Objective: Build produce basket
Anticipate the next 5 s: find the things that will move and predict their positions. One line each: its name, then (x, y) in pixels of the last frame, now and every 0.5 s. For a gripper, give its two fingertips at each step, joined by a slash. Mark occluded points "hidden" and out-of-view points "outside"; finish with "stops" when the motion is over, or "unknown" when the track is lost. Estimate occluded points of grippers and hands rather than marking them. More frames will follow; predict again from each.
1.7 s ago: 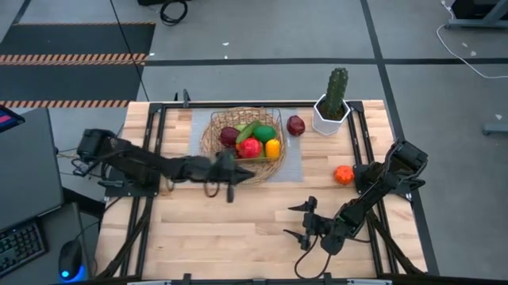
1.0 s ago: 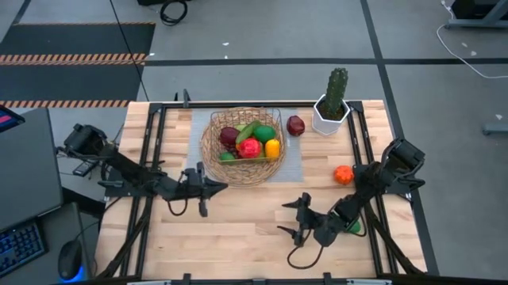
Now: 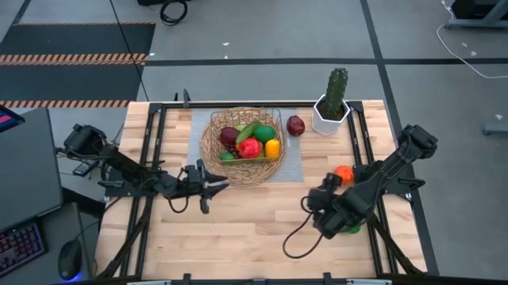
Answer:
green avocado: (349, 224) (349, 224) hidden (347, 222) (347, 222) (347, 222) (346, 223) (345, 223) (341, 223) (328, 208) (310, 183)
robot's right gripper: (312, 209)/(318, 189) (337, 229)/(343, 207) (343, 235)/(349, 212) (349, 235)/(355, 213) (346, 232)/(354, 211) (345, 232)/(352, 212) (345, 232)/(351, 214) (346, 232)/(352, 215) (341, 233)/(347, 215) (328, 219)/(335, 200) (307, 188)/(318, 171)

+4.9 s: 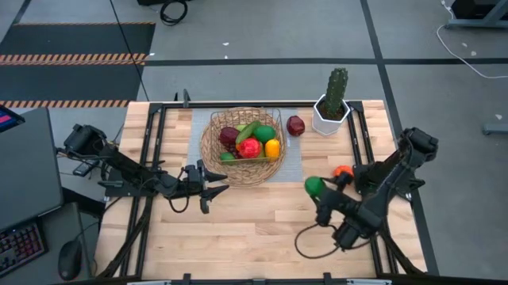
green avocado: (314, 187) (294, 169) (275, 153) (252, 143) (242, 133) (235, 142) (228, 151) stops
robot's right gripper: (312, 196)/(321, 178) (296, 166)/(307, 150) (273, 162)/(279, 145) (252, 154)/(258, 135) (240, 143)/(247, 125) (238, 142)/(244, 122) (256, 162)/(261, 143) (270, 174)/(274, 155) (289, 176)/(295, 156) (310, 185)/(317, 167) (323, 196)/(330, 178)

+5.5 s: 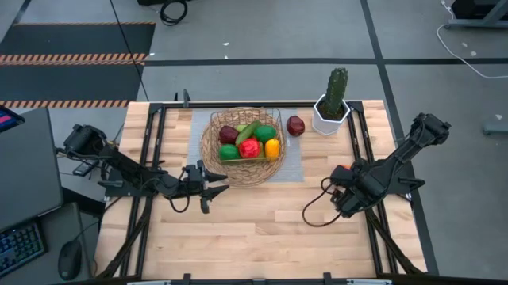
small orange pumpkin: (344, 175) (344, 175) hidden (344, 175) (344, 174) (345, 173) (345, 171) (345, 170) (341, 168) (312, 161) (276, 151)
robot's right gripper: (337, 189)/(348, 173) (342, 184)/(354, 170) (339, 189)/(348, 173) (339, 186)/(348, 171) (340, 186)/(348, 170) (340, 180)/(348, 165) (342, 178)/(349, 162) (343, 174)/(347, 164) (341, 173)/(345, 163) (311, 169)/(316, 158) (274, 165)/(278, 152)

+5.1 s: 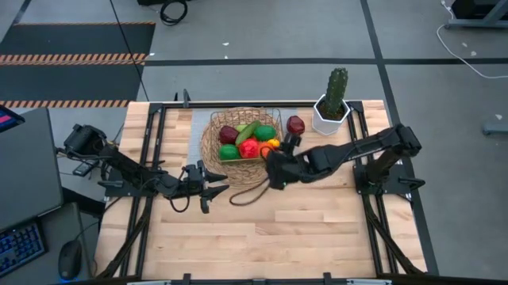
small orange pumpkin: (269, 150) (254, 129) (242, 114) (240, 118) (238, 120) stops
robot's right gripper: (270, 161)/(274, 149) (244, 138)/(249, 125) (244, 123)/(249, 112) (246, 127)/(253, 111) (272, 114)/(281, 97) (289, 117)/(300, 102) (293, 124)/(306, 113) (289, 126)/(302, 116) (288, 123)/(301, 114) (286, 126)/(299, 117) (286, 125)/(300, 118)

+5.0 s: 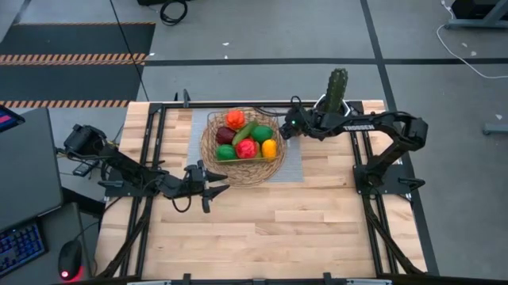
robot's right gripper: (286, 125)/(300, 118) (284, 127)/(298, 120) (286, 131)/(300, 123) (284, 138)/(297, 129) (284, 138)/(297, 128) (292, 140)/(305, 130) (290, 150)/(302, 139) (292, 139)/(306, 129) (285, 129)/(298, 120) (290, 124)/(302, 114) (291, 127)/(304, 118)

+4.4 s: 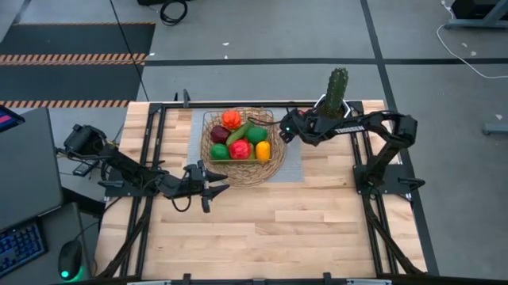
robot's right gripper: (289, 125)/(302, 115) (290, 126)/(303, 116) (290, 155)/(302, 145) (289, 147)/(301, 135) (293, 124)/(307, 113) (298, 126)/(309, 116) (298, 124)/(310, 114) (297, 124)/(309, 114) (293, 128)/(305, 117) (292, 125)/(305, 114) (292, 130)/(305, 118)

